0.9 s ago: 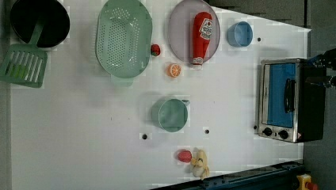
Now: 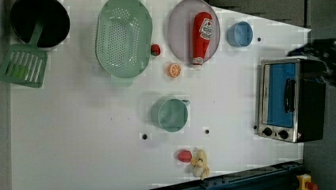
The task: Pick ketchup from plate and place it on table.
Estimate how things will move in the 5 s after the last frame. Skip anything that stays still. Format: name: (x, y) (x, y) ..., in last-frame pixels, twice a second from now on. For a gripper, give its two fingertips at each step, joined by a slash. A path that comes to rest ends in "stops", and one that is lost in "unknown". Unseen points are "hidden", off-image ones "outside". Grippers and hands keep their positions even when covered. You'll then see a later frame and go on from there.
red plush ketchup bottle: (202, 38) (202, 38) (202, 38) (202, 38) (202, 38) (201, 38) (204, 37) (226, 33) (271, 25) (280, 62) (243, 96)
black robot gripper: (288, 54)/(300, 78) (236, 59)/(254, 71) (218, 52)/(236, 60) (207, 38)/(226, 44) (197, 37)/(215, 42) (190, 41)/(207, 45) (193, 40)/(207, 42) (213, 36)/(228, 39) (256, 25)/(272, 31) (265, 62)/(279, 67) (232, 96)/(246, 100)

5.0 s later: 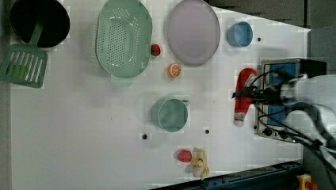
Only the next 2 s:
red plush ketchup bottle: (245, 95) (227, 102) (217, 106) stops
black robot gripper: (233, 96)/(247, 100) (224, 96)/(239, 102) (234, 90)/(250, 100) (279, 82)/(292, 96) (331, 82)/(334, 97)

